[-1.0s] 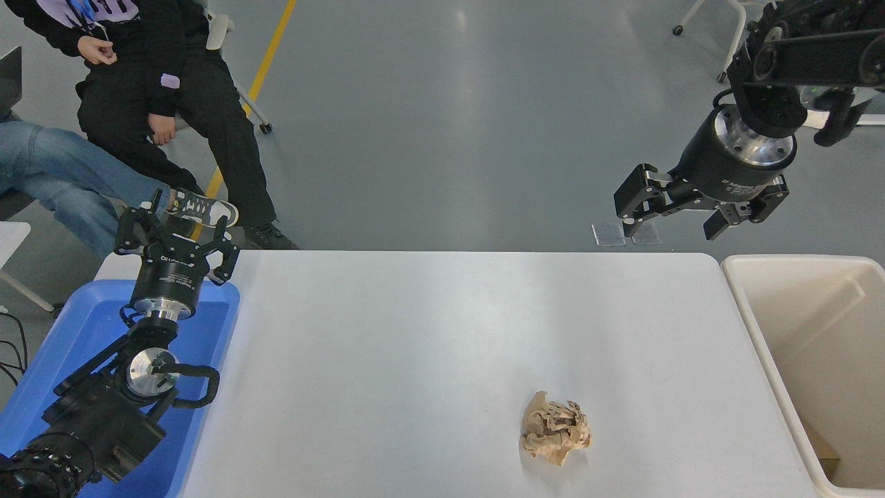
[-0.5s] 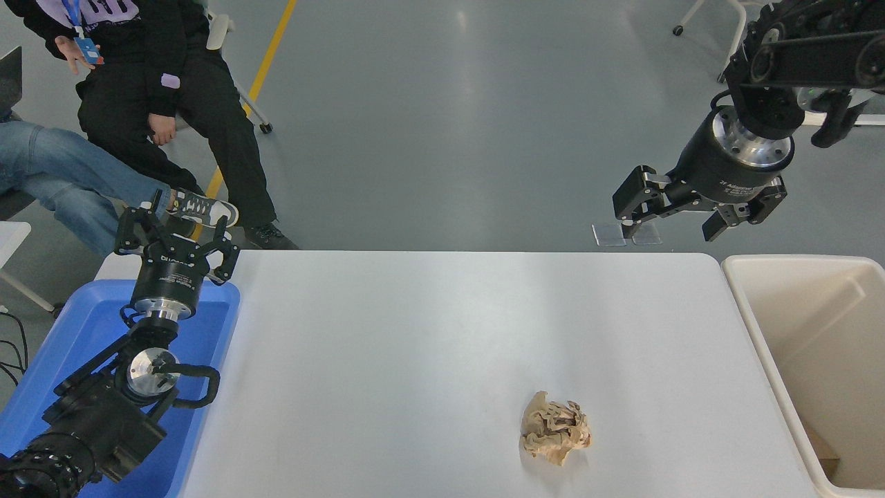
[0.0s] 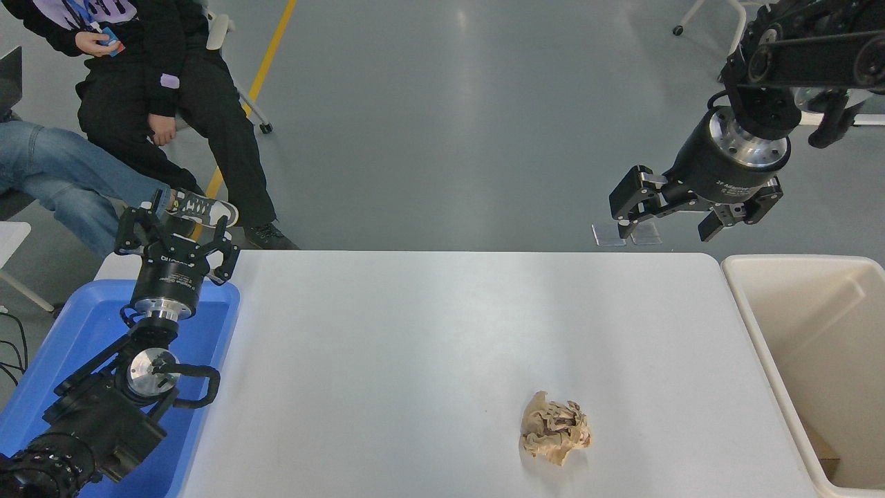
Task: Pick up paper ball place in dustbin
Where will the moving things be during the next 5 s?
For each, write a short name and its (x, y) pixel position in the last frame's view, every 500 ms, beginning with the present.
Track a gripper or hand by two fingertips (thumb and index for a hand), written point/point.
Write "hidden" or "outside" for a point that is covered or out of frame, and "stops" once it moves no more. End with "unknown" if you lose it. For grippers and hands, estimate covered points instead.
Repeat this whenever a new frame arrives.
crumpled brown paper ball: (556, 429) (556, 429) (556, 429) (556, 429) (556, 429) (557, 434) (564, 446) (568, 455) (570, 451) (588, 406) (603, 337)
human hand on the left: (108, 37)/(116, 48) (91, 48)/(97, 55) (99, 52)/(107, 61) (97, 47)/(109, 61) (100, 48)/(113, 55) (89, 54)/(101, 72) (95, 53)/(103, 65) (93, 54)/(101, 65) (96, 55)/(106, 64) (91, 53)/(100, 61) (81, 52)/(89, 61)
robot's right gripper: (626, 228)/(700, 231) (629, 227)/(703, 230) (607, 276)/(677, 280) (555, 343)/(617, 349) (529, 388)/(586, 394) (526, 407)/(582, 414) (542, 422)/(598, 429) (563, 438)/(578, 440) (571, 439)/(571, 439) (590, 400)/(590, 400) (597, 306)/(597, 306)

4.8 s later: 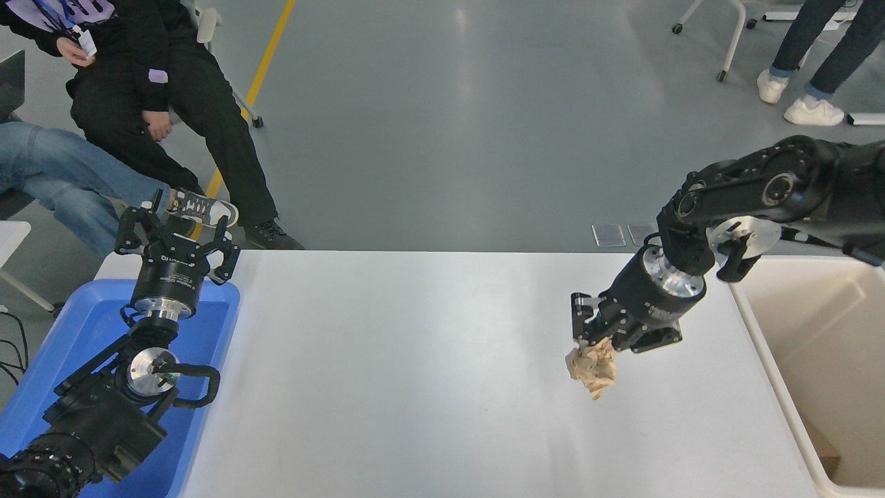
crumpled brown paper ball: (592, 365) (618, 297) (665, 253) (763, 263) (854, 299) (872, 326) (875, 338) (870, 342) hidden hidden hidden
robot's right gripper: (592, 345)/(592, 345) (622, 260)/(622, 260) (658, 238)/(658, 238) (805, 250)/(805, 250) (873, 291)/(873, 291) outside outside (883, 305)/outside (867, 301)/outside (802, 276)/(851, 318) (690, 268)/(750, 299)

